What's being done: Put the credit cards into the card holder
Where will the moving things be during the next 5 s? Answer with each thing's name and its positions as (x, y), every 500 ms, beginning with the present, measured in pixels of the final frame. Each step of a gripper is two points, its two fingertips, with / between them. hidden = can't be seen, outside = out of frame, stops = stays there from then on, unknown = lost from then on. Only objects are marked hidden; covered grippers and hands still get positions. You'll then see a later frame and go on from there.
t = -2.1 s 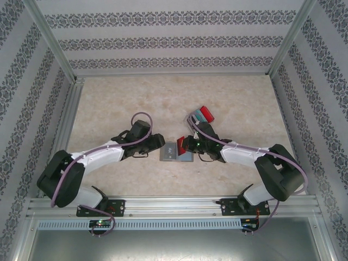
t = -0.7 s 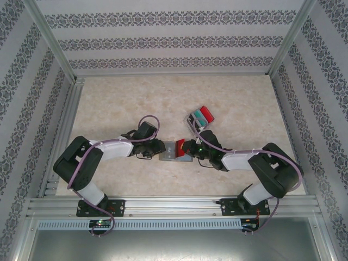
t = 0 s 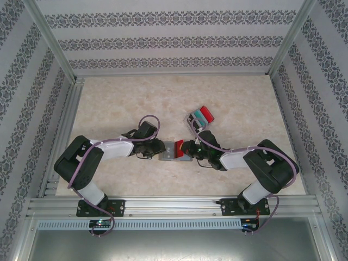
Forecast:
robot's right gripper: (181, 148)/(181, 148) (182, 148)/(182, 148) (181, 148)/(181, 148) (180, 148)/(180, 148) (179, 148)/(179, 148) (177, 149)/(177, 149) (174, 147)/(177, 148) (176, 148)/(180, 150) (178, 150)/(183, 151) stops

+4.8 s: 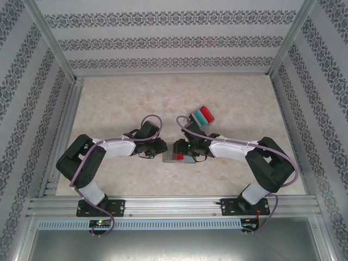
robot's left gripper: (163, 151)/(166, 150) (163, 152)/(166, 150) (163, 152)/(166, 150) (162, 153)/(166, 151) (163, 156)/(166, 154) (163, 156)/(166, 154) (164, 144)/(171, 140) (171, 139)/(178, 136) stops
robot's right gripper: (176, 150)/(183, 151) (172, 151)/(179, 152) (172, 150)/(178, 152) (175, 150)/(180, 153) (172, 152)/(178, 154) (173, 150)/(179, 152) (199, 118)/(206, 118) (195, 121)/(200, 119) (195, 121)/(200, 119) (194, 122)/(199, 119) (196, 119)/(201, 117)

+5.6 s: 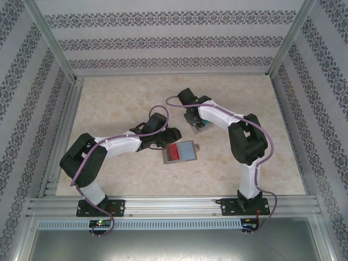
black credit card: (197, 120) (195, 120) (192, 119) (190, 119) (187, 120) (184, 121) (183, 124) (182, 126) (177, 141) (175, 148) (175, 150)
robot's left gripper: (173, 141)/(180, 137) (173, 141)/(180, 137) (171, 138)/(178, 134) (177, 126)/(181, 119) (180, 121)/(181, 119) (179, 124)/(181, 122) (179, 126)/(179, 126) (179, 126)/(179, 126) (176, 136)/(176, 136) (173, 149)/(173, 149) (173, 151)/(173, 151)
robot's right gripper: (197, 119)/(200, 117) (198, 116)/(198, 116) (197, 111)/(197, 111) (188, 117)/(188, 117) (186, 118)/(186, 118) (187, 121)/(187, 121) (187, 125)/(187, 125) (187, 126)/(188, 128) (187, 137)/(191, 139) (189, 148)/(193, 149) (190, 149)/(194, 150)

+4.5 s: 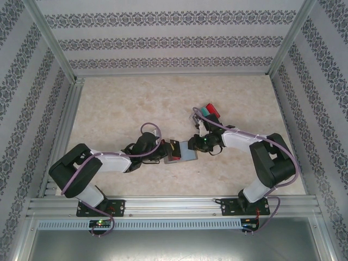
black credit card: (175, 148) (175, 150) (174, 150) (170, 147) (170, 150) (173, 148) (178, 150) (182, 150) (188, 150) stops
robot's left gripper: (173, 149)/(173, 149) (173, 151)/(173, 151) (174, 150)/(174, 150) (168, 148)/(168, 148) (165, 152)/(166, 152) (172, 148)/(172, 148) (177, 151)/(177, 151) (179, 152)/(179, 152) (186, 150)/(187, 149) (183, 152)/(186, 150) (186, 152)/(188, 151)
robot's right gripper: (189, 148)/(193, 149) (190, 149)/(194, 150) (190, 149)/(194, 150) (184, 148)/(184, 148) (189, 149)/(190, 149) (193, 146)/(196, 147) (195, 147)/(199, 147) stops

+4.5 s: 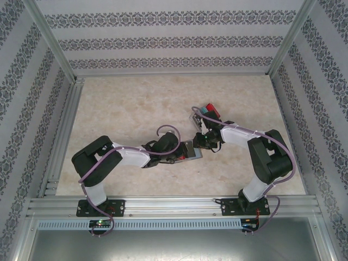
robot's left gripper: (183, 152)/(186, 150) (186, 152)/(188, 151) (171, 150)/(180, 147) (165, 154)/(173, 150) (168, 152)/(174, 150) (174, 145)/(177, 144) (189, 143)/(193, 141) (188, 145)/(193, 142) (188, 145)/(193, 143) (186, 147)/(191, 145) (187, 148)/(189, 147)
robot's right gripper: (195, 146)/(199, 147) (195, 146)/(199, 147) (197, 147)/(201, 148) (196, 148)/(201, 148) (196, 148)/(200, 149) (195, 148)/(200, 149) (199, 144)/(203, 145) (203, 147)/(207, 148) (204, 146)/(206, 147) (204, 146)/(204, 146) (194, 145)/(194, 145)

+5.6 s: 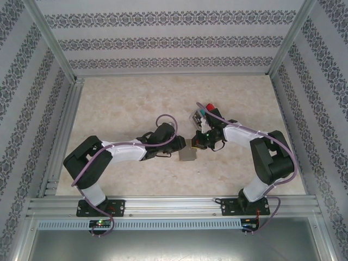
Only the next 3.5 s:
robot's left gripper: (180, 145)/(184, 144) (179, 150)/(182, 148) (180, 150)/(183, 148) (180, 150)/(183, 148) (172, 142)/(177, 141) (113, 123)/(133, 118) (98, 126)/(118, 124) (99, 125)/(118, 124)
robot's right gripper: (192, 147)/(192, 147) (190, 148)/(190, 148) (190, 149)/(190, 149) (189, 150)/(189, 150) (189, 138)/(199, 138) (245, 125)/(265, 132) (228, 119)/(247, 121) (229, 119)/(248, 121)

